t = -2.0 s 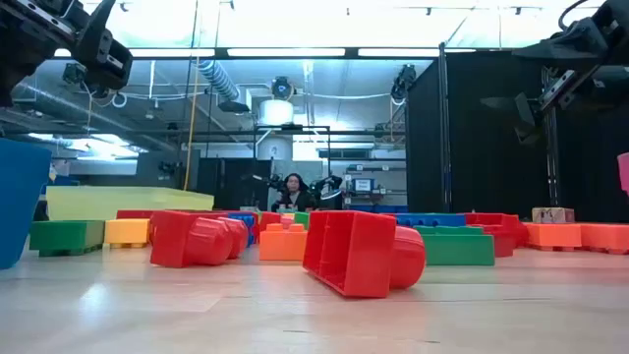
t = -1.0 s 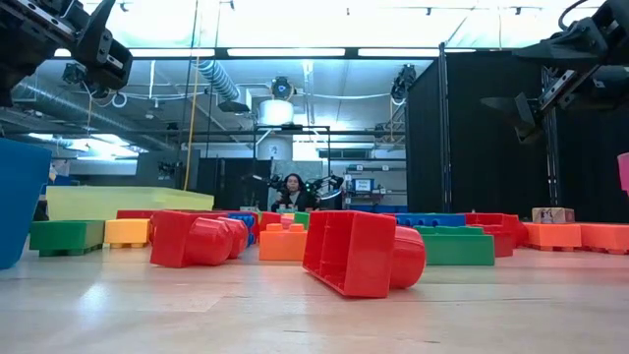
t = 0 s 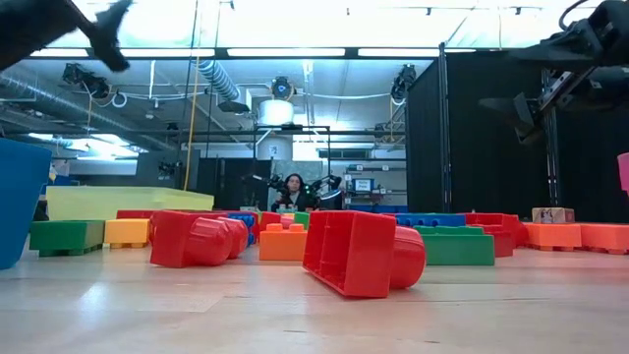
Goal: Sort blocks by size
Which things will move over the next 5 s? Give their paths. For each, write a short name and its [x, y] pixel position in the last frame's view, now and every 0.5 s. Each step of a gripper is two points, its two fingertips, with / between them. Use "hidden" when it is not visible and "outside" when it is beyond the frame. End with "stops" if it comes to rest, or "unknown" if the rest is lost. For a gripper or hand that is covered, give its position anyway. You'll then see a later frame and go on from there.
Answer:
red rectangular block: [146, 223] [146, 223] [146, 223] [146, 223] [146, 223] [146, 223] [167, 208] [168, 179] [137, 188] [131, 200] [124, 212]
red block with round stud: [238, 224] [238, 224] [238, 224] [238, 224] [238, 224] [238, 224] [246, 225] [255, 225] stops
robot's left gripper: outside [179, 20]/outside [173, 97]/[172, 85] [151, 165]/[136, 164] [160, 198]/[147, 200] [155, 232]/[143, 234] [177, 219]/[173, 216] [194, 152]/[198, 150] [132, 161]/[137, 162] [176, 119]/[177, 109] [145, 79]/[127, 64]
robot's right gripper: [507, 63]/[481, 109] [504, 16]/[494, 59] [498, 21]/[492, 61] [493, 30]/[488, 71] [493, 31]/[488, 72] [492, 34]/[488, 75] [490, 38]/[487, 79] [488, 46]/[486, 85] stops

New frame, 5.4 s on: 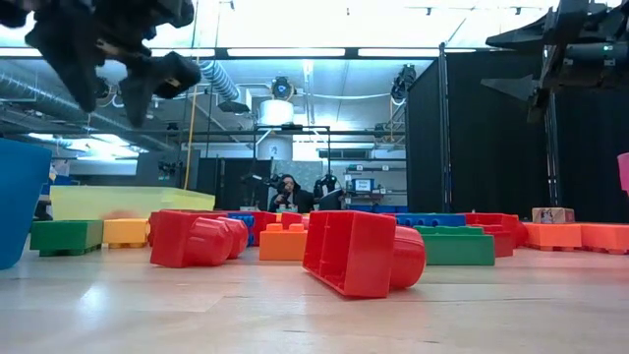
yellow block: [127, 233] [127, 233] [133, 228] [141, 224] [148, 221] [156, 218] [169, 139] hidden hidden hidden hidden
robot's left gripper: [136, 130]/[89, 115] [155, 194]/[104, 191] [169, 217]/[114, 221] [165, 227]/[114, 234] [156, 230]/[105, 231] [156, 238]/[130, 240] [169, 148]/[157, 143] outside outside [68, 136]/outside [114, 175]/[47, 168]

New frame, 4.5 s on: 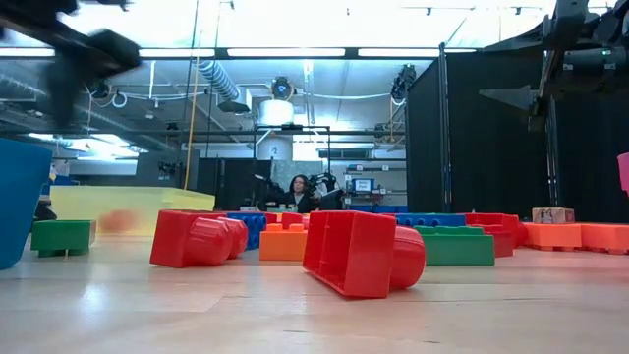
dark green block: [63, 237] [63, 237] [63, 237] [110, 147] [158, 57] hidden hidden hidden hidden hidden hidden
red block with round stud: [255, 225] [255, 225] [255, 225] [255, 225] [255, 225] [255, 225] [255, 225] [255, 225] [255, 225] [252, 205] hidden
robot's left gripper: [68, 136]/outside [114, 175]/[47, 168] [89, 238]/[18, 241] [83, 251]/[42, 255] [163, 116]/[138, 112] outside outside [172, 118]/[139, 113] [207, 205]/[183, 209] [222, 227]/[210, 228] [235, 142]/[235, 142]

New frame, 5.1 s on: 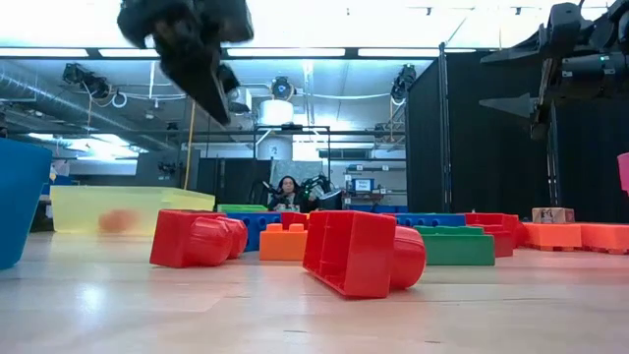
robot's left gripper: [225, 120]/[225, 120] [228, 113]/[228, 113] [250, 112]/[257, 102] [207, 160]/[227, 151] [208, 182]/[233, 178] [193, 211]/[220, 207] [191, 190]/[217, 185] [185, 210]/[220, 201] [179, 216]/[216, 208] [177, 234]/[213, 228] [202, 235]/[219, 231]
robot's right gripper: [482, 68]/[482, 109] [482, 68]/[482, 110] [482, 77]/[482, 118] [481, 91]/[483, 129] stops

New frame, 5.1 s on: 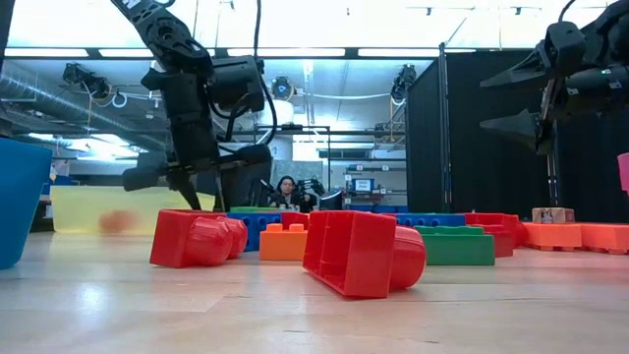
orange block: [521, 233] [521, 233] [521, 233] [521, 233] [521, 233] [521, 233] [521, 233] [520, 233] [506, 231] hidden hidden
long red block: [488, 229] [488, 229] [488, 229] [488, 229] [488, 229] [488, 229] [488, 229] [488, 229] [478, 222] stops
robot's left gripper: [206, 234]/[222, 229] [227, 161]/[242, 153] outside outside outside outside outside outside outside outside outside
robot's right gripper: [483, 92]/[483, 131] [482, 91]/[483, 131] [482, 86]/[482, 129] [482, 86]/[483, 131] [489, 38]/[481, 86] [472, 59]/[480, 84] [478, 142]/[493, 150] [484, 187]/[500, 179] [482, 238]/[497, 232] [490, 244]/[494, 242] [413, 125]/[419, 130]

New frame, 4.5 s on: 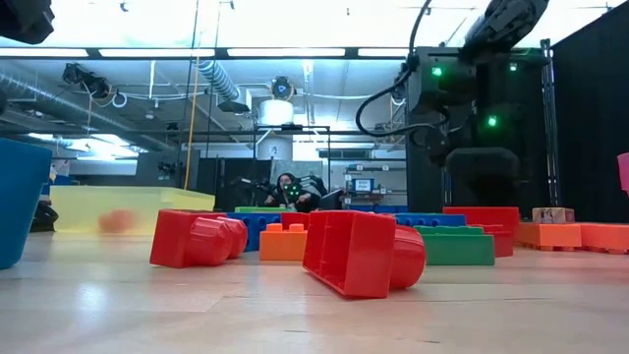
robot's right gripper: [490, 244]/[494, 242] [413, 125]/[419, 130] outside/[289, 12] outside/[116, 13] outside outside [234, 3]/[233, 19] [330, 134]/[328, 135] [343, 186]/[339, 182] [349, 225]/[342, 219] [352, 226]/[349, 224]

